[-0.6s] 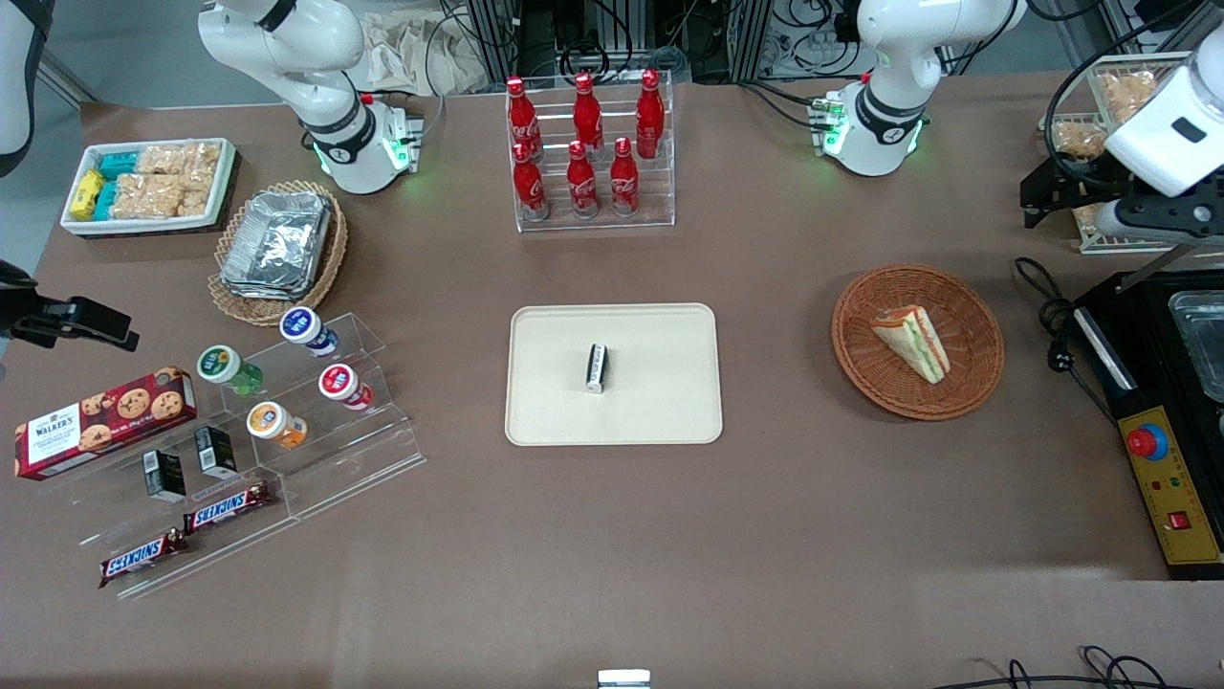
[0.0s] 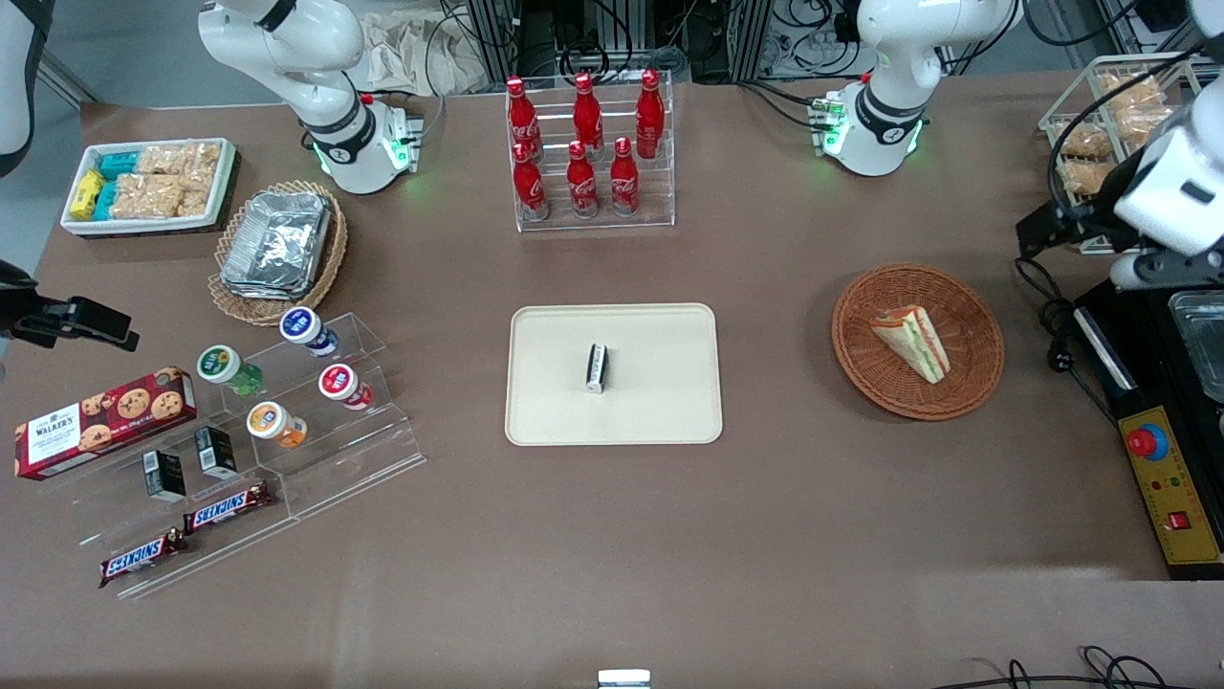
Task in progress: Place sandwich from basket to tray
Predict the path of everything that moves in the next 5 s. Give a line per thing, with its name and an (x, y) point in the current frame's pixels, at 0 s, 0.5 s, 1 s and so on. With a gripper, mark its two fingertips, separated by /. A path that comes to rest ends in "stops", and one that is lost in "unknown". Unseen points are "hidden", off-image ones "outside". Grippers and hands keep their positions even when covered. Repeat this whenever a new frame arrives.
wrapped triangular sandwich: (914, 343) (914, 343) (914, 343) (914, 343) (914, 343) (921, 343) (960, 338) (987, 318) (847, 349) (707, 379) (686, 384)
gripper: (1027, 252)/(1109, 246) (967, 307)/(1018, 272) (941, 315)/(979, 280) (916, 333)/(951, 301) (897, 347)/(930, 315) (899, 347)/(914, 333) (954, 336)/(963, 328) (968, 301)/(982, 295) (718, 328)/(731, 327) (668, 361)/(679, 362) (676, 361)/(685, 361)

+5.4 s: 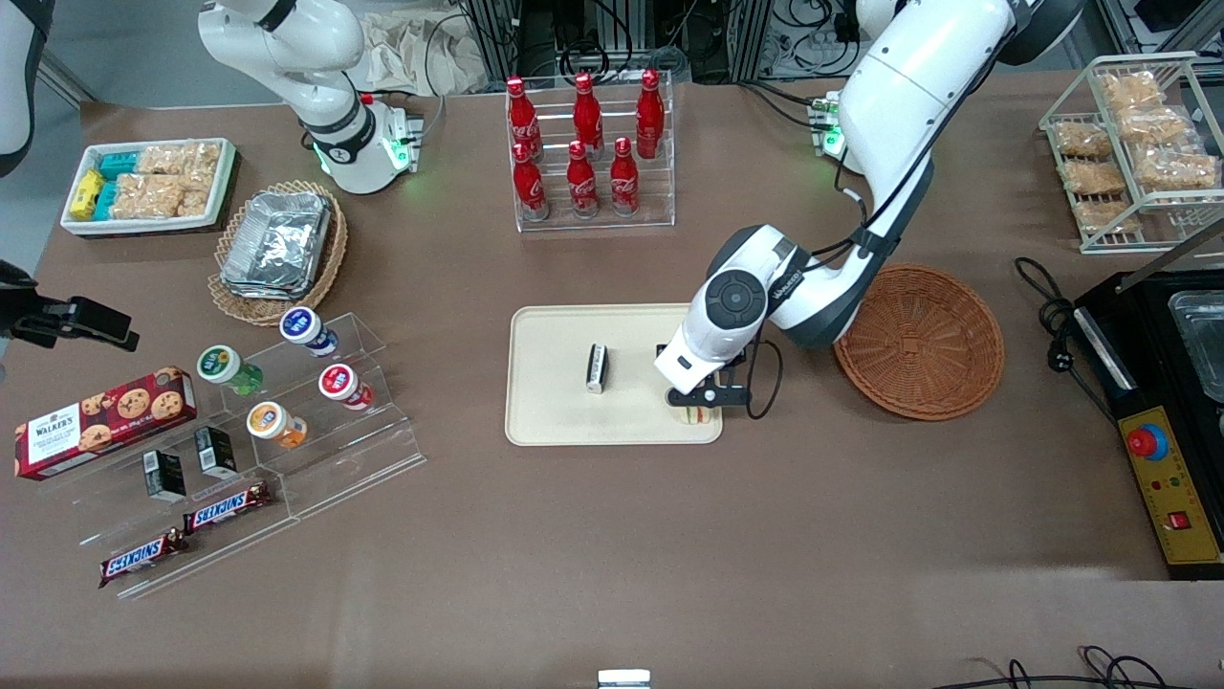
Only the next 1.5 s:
gripper: (677, 367)/(706, 366) (687, 382)/(743, 371) (799, 323)/(867, 306) (956, 252)/(1031, 253)

